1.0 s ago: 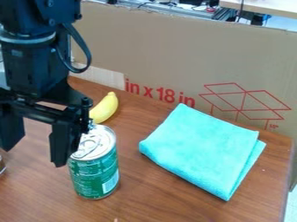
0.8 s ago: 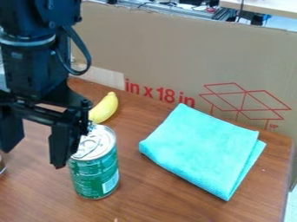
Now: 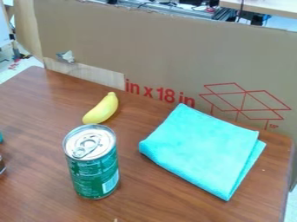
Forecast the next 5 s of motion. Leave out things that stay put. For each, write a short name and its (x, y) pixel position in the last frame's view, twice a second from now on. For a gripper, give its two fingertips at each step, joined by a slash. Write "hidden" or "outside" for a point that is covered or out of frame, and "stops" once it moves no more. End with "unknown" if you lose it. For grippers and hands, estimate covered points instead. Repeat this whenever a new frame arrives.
brown and white milk carton: (1, 164) (1, 164) (1, 164) (1, 164) (1, 164) (2, 165) (24, 138) (53, 105) (81, 71) (107, 90) (132, 142)
black robot gripper: outside outside outside outside outside outside outside outside (60, 45)/(92, 51) (76, 77)/(110, 88) (103, 131)/(139, 148)

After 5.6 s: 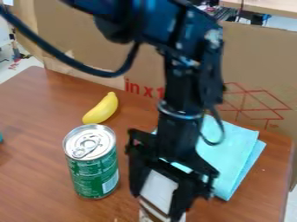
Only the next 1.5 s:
brown and white milk carton: (161, 206) (154, 205) stops
black robot gripper: (136, 195)/(174, 220) (127, 191)/(166, 215) (112, 150)/(157, 173) (85, 98)/(132, 117)

